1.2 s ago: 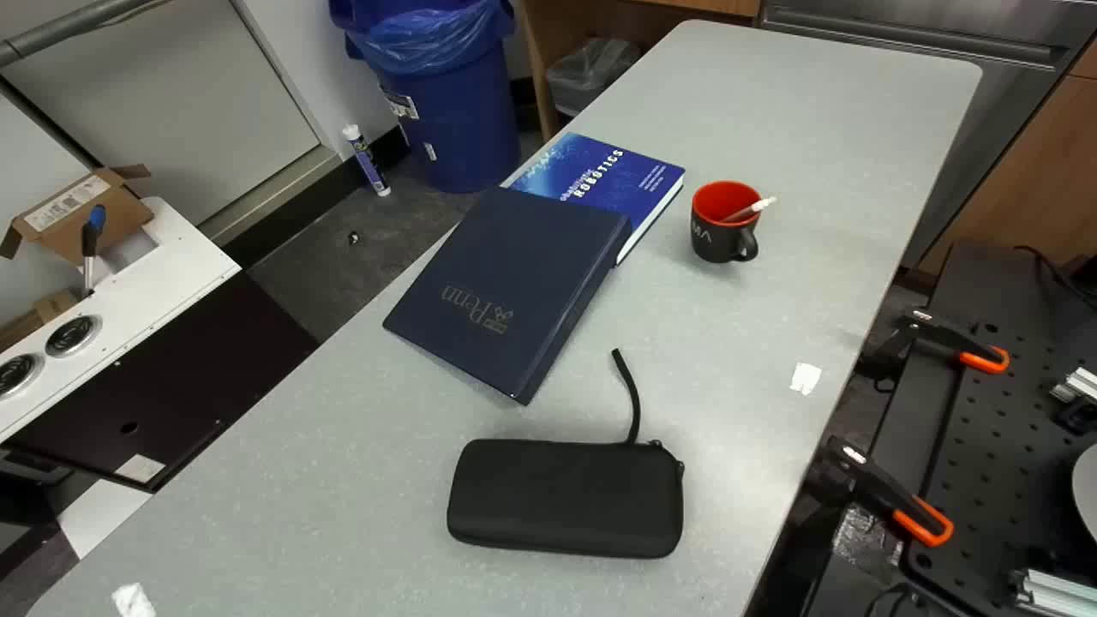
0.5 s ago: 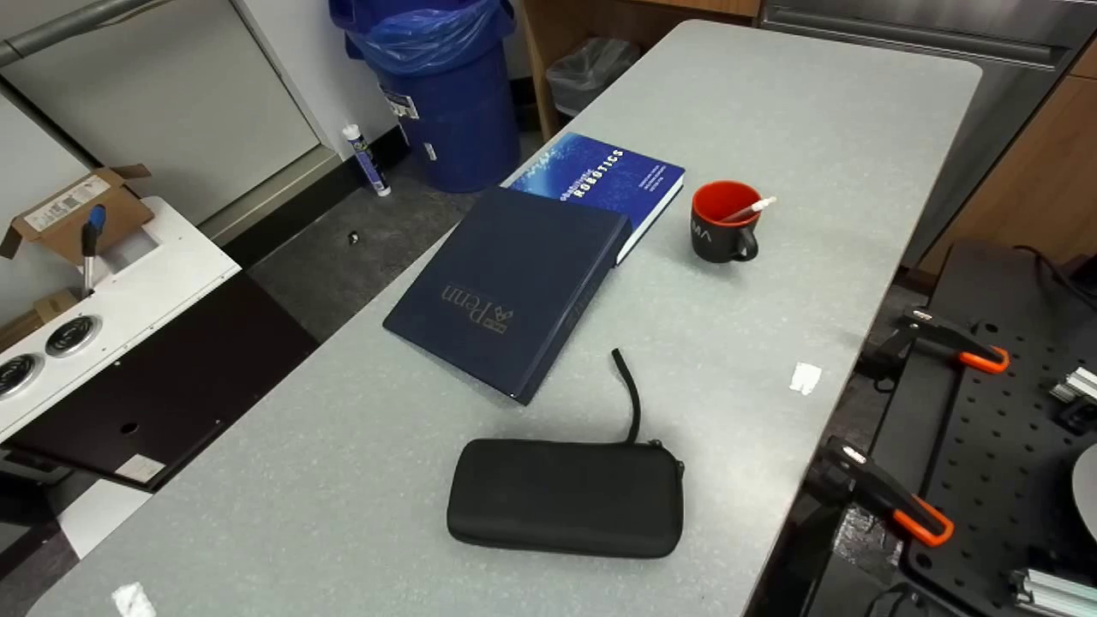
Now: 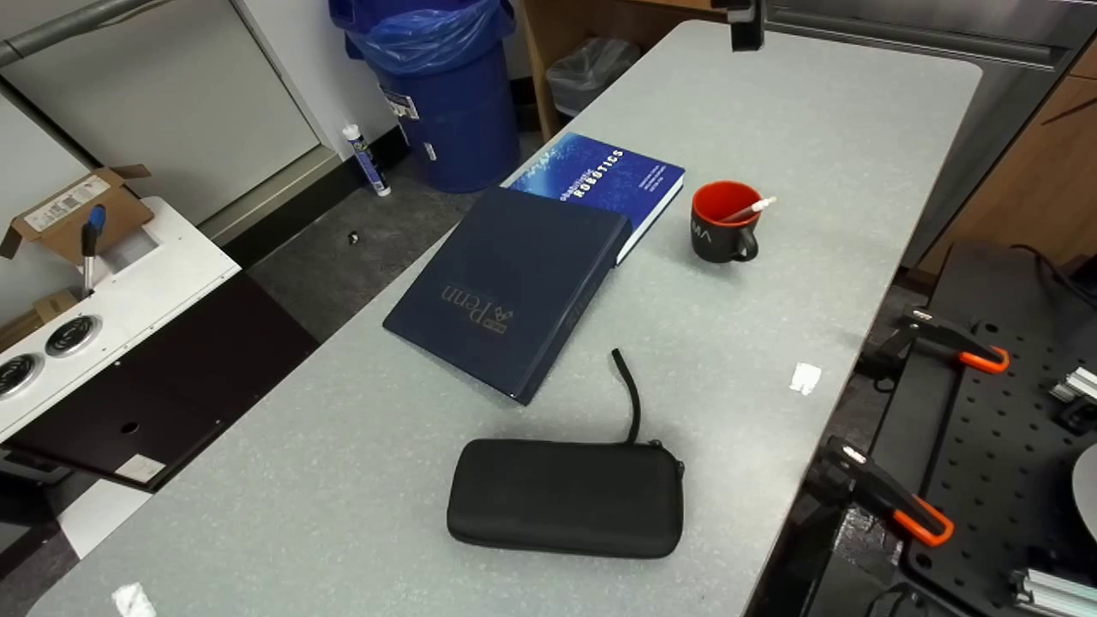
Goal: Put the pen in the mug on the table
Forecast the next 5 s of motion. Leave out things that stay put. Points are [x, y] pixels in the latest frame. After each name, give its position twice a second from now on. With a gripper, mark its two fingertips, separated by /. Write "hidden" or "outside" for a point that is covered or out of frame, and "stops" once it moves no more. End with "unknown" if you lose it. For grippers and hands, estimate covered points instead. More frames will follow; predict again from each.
white pen: [739, 214] [739, 214] [739, 214] [739, 214] [739, 214] [739, 214] [739, 213] [739, 209] [735, 178] [721, 217] [706, 293]
gripper: outside/[750, 39] outside/[751, 43] [782, 96]/[750, 154] [784, 163]/[752, 215] [783, 167]/[752, 218] [788, 182]/[757, 231] [777, 203]/[763, 226] [771, 208]/[768, 213] [768, 176]/[764, 182] [767, 216]/[765, 224] [743, 287]/[742, 294]

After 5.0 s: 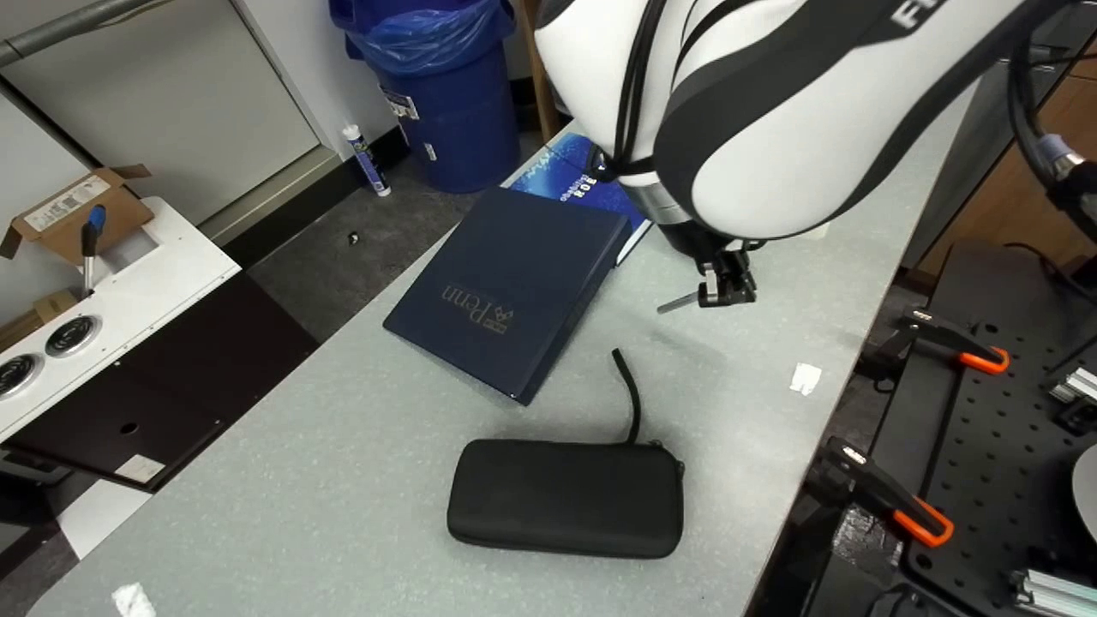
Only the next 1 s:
white pen: [706, 293] [713, 299] [732, 316]
gripper: [743, 287]/[742, 294] [753, 290]/[752, 298] [758, 271]/[756, 303]

